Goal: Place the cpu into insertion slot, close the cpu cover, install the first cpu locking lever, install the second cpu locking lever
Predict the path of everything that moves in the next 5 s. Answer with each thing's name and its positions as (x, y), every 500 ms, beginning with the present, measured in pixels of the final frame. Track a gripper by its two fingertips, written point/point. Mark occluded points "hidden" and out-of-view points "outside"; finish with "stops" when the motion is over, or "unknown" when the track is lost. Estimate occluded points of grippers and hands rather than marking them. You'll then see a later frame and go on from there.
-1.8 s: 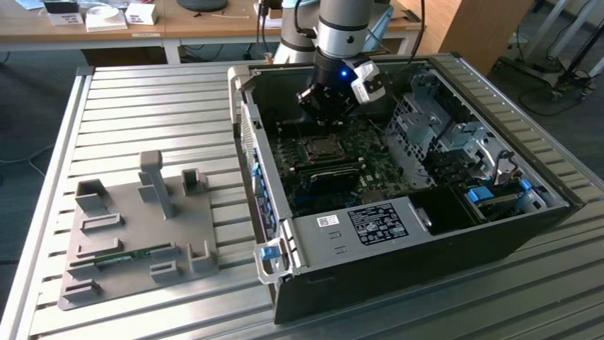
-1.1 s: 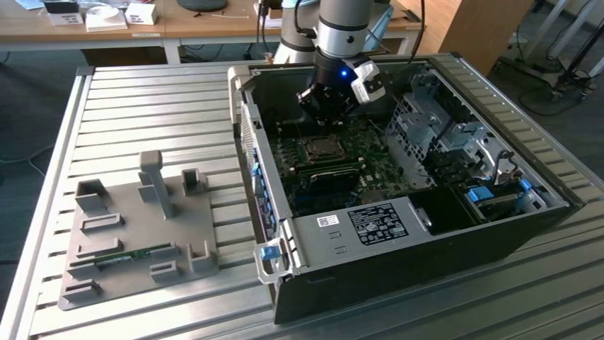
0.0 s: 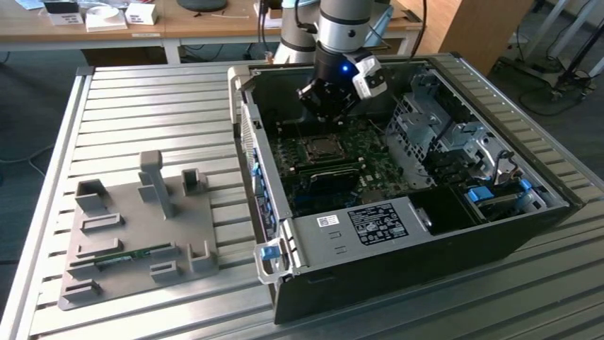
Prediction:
gripper: (328, 129)/(328, 129) (328, 128)/(328, 128) (328, 128)/(328, 128) (328, 128)/(328, 128) (325, 128)/(325, 128) (320, 129)/(319, 129) (315, 130)/(314, 130) stops

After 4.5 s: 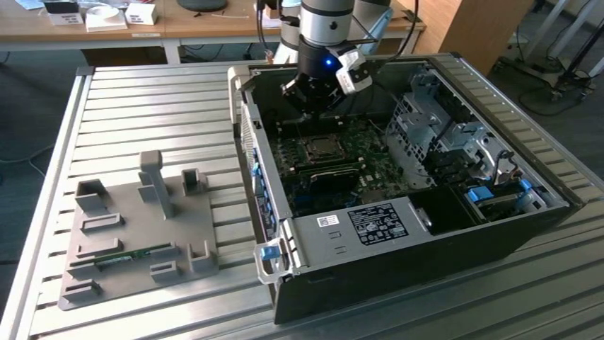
gripper: (315, 126)/(315, 126) (312, 127)/(312, 127) (306, 128)/(306, 128) (302, 128)/(302, 128) (300, 129)/(300, 129) (300, 127)/(299, 127) (299, 126)/(299, 126) (300, 126)/(299, 126) (298, 126)/(298, 126) stops

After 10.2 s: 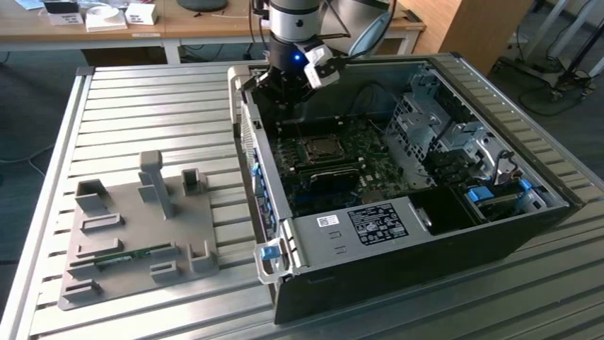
metal cpu locking lever: (294, 127) (297, 126) (300, 125) (304, 125) (310, 126) (316, 127) stops
gripper: (291, 116)/(291, 116) (294, 115)/(294, 115) (297, 115)/(297, 115) (301, 114)/(301, 114) (304, 114)/(304, 114) (304, 114)/(304, 114) (306, 114)/(306, 114) (309, 113)/(309, 113) stops

